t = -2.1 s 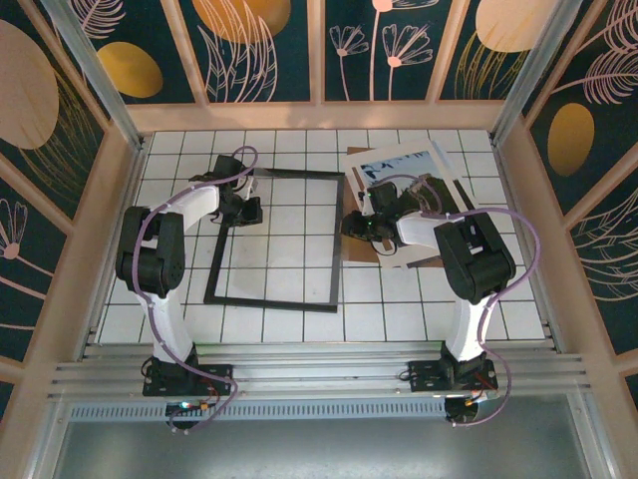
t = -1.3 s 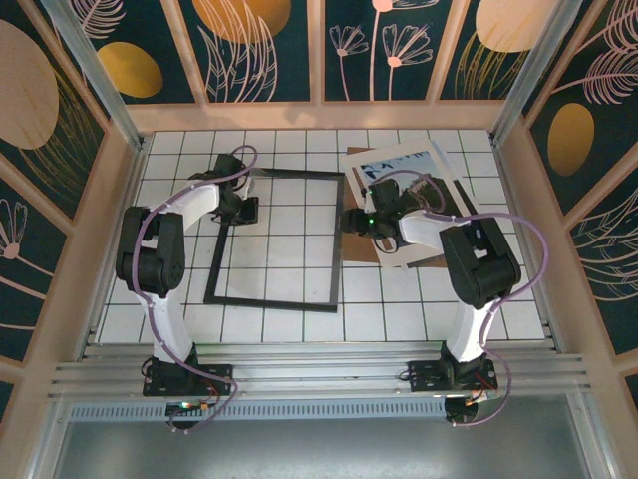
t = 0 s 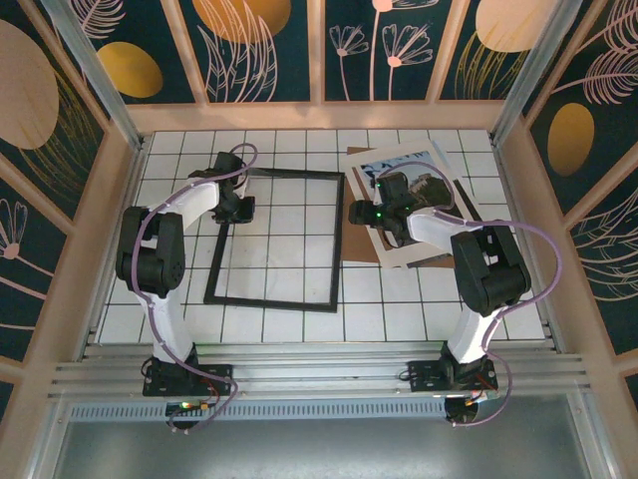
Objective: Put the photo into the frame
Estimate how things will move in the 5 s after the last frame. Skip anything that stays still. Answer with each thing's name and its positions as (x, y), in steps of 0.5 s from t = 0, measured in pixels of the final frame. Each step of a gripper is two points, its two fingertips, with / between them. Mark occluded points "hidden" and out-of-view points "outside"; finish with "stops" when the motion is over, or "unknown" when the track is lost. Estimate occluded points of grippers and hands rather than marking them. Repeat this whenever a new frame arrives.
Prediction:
robot's left gripper: (245, 219)/(245, 219) (245, 219)/(245, 219) (244, 220)/(245, 220) (244, 220)/(245, 220) (244, 219)/(245, 219) (244, 219)/(245, 219) (244, 221)/(245, 221) (243, 221)/(248, 221) (235, 222)/(254, 221) (229, 225)/(258, 222) (221, 218)/(253, 216)

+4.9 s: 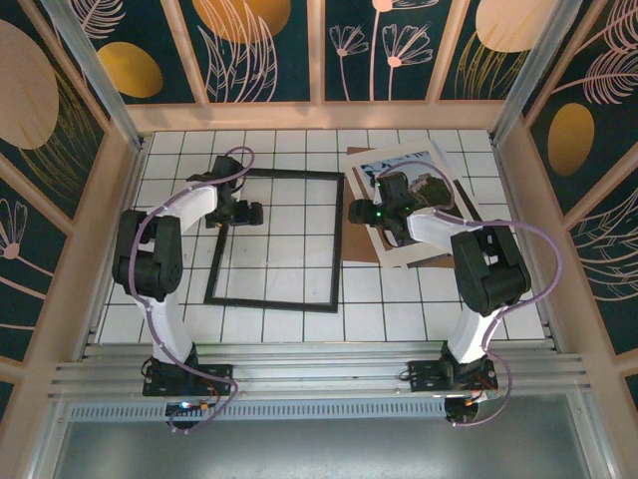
robot's left gripper: (223, 223)/(255, 221) (219, 203)/(249, 193) (202, 231)/(234, 221) (194, 254)/(227, 242) (207, 262)/(238, 250) (226, 231)/(253, 221) (273, 201)/(298, 195) (291, 196)/(316, 192) (329, 201)/(354, 200) (369, 215)/(395, 218) (370, 218)/(395, 221)
robot's right gripper: (353, 212)/(373, 214) (358, 205)/(379, 207) (361, 202)/(382, 203) (362, 198)/(384, 199) (391, 195)/(413, 199) (383, 212)/(403, 215) (370, 226)/(383, 228) (364, 227)/(374, 229) (403, 193)/(416, 199) (454, 184)/(475, 195) (447, 190)/(466, 199)

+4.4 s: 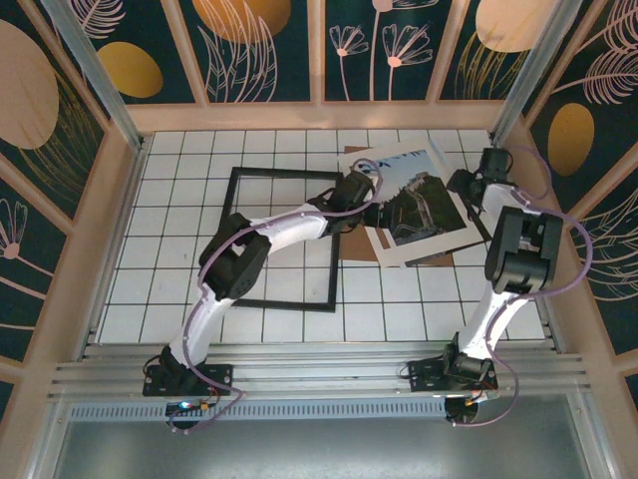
robot's left gripper: (369, 210)/(395, 213) (369, 218)/(395, 222) (369, 218)/(394, 222) (368, 217)/(394, 222) (368, 217)/(394, 222) (369, 215)/(395, 220) (372, 202)/(399, 208) (354, 175)/(383, 177) (350, 188)/(374, 185) (357, 185)/(371, 181) (363, 180)/(365, 179)
robot's right gripper: (456, 184)/(476, 195) (447, 190)/(467, 199) (444, 202)/(459, 209) (444, 213)/(456, 220) (448, 215)/(454, 217) (459, 217)/(460, 217) (462, 219)/(462, 219) (454, 217)/(454, 217) (452, 215)/(452, 215) stops

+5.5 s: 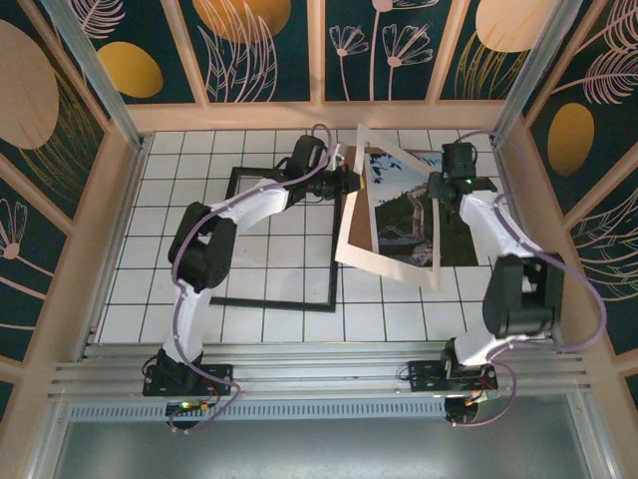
cream mat board: (393, 210) (354, 214) (316, 218) (285, 222) (290, 216) (290, 212) (283, 212) (281, 220) (282, 221) stops
robot's left gripper: (362, 185)/(362, 185) (320, 182)/(321, 182) (258, 194)/(259, 194) (241, 202)/(242, 202) (257, 197)/(258, 196) (263, 184)/(264, 184) (250, 186)/(250, 186) (240, 192)/(241, 192) (244, 191)/(245, 191) (239, 203)/(240, 203) (237, 205)/(239, 205)
robot's right gripper: (437, 186)/(456, 190) (405, 157)/(429, 160) (399, 156)/(423, 158) (396, 162)/(420, 164) (395, 164)/(419, 165) (394, 167)/(418, 168) (393, 170)/(417, 171) (390, 174)/(414, 175) (390, 176)/(414, 176) (387, 179)/(412, 179) (386, 180)/(410, 179)

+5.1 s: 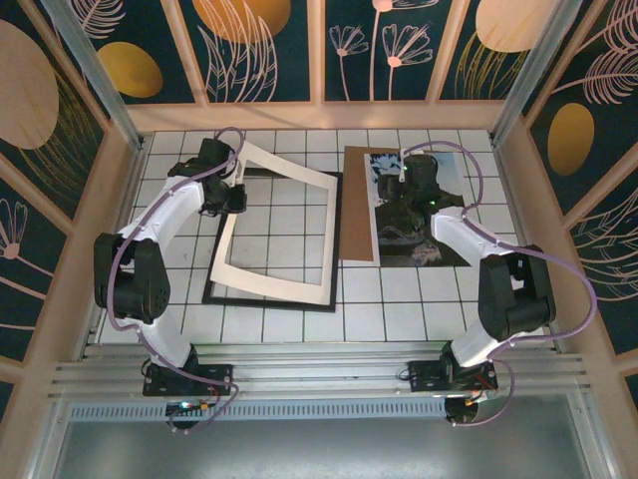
robot's left gripper: (236, 206)/(241, 206) (231, 213)/(250, 211) (222, 221)/(250, 217) (236, 206)/(262, 199) (351, 200)/(377, 201) (369, 208)/(392, 212) (373, 214)/(396, 218) stops
robot's right gripper: (386, 180)/(410, 179) (383, 182)/(408, 181) (364, 190)/(388, 188) (363, 192)/(388, 189) (459, 181)/(487, 196) (458, 198)/(483, 213) (456, 201)/(479, 215) (453, 201)/(473, 215) (451, 204)/(468, 218) (449, 208)/(464, 225) (447, 202)/(457, 222)

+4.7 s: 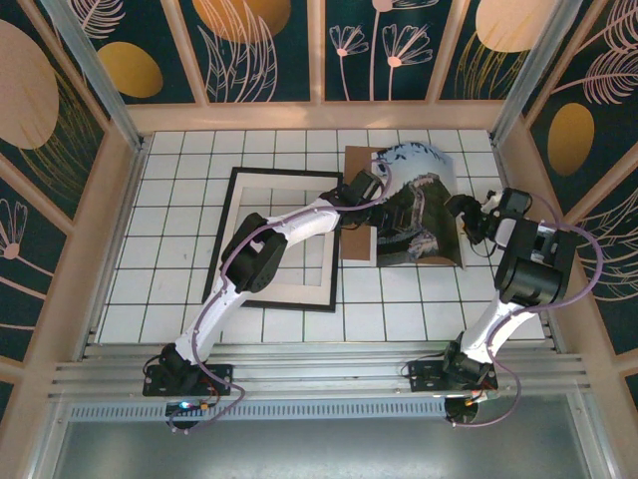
landscape photo: (416, 203) (415, 202) (418, 204) (414, 205) (407, 203) (400, 202) (396, 197) (393, 193) (393, 192) (390, 186) (387, 178)
robot's left gripper: (374, 214)/(396, 218) (374, 214)/(396, 218) (374, 214)/(396, 218) (373, 215)/(395, 219) (369, 213)/(392, 218) (358, 196)/(382, 206) (387, 212)/(407, 238) (395, 208)/(409, 228) (400, 212)/(405, 217) (392, 197)/(393, 197) (339, 159)/(340, 159)
robot's right gripper: (447, 205)/(460, 224) (448, 200)/(456, 220) (453, 193)/(457, 210) (456, 203)/(458, 211) (456, 205)/(456, 206) (441, 195)/(441, 195) (430, 180)/(430, 180) (426, 180)/(426, 181) (426, 180)/(426, 180) (445, 157)/(449, 175) (469, 106)/(480, 122)

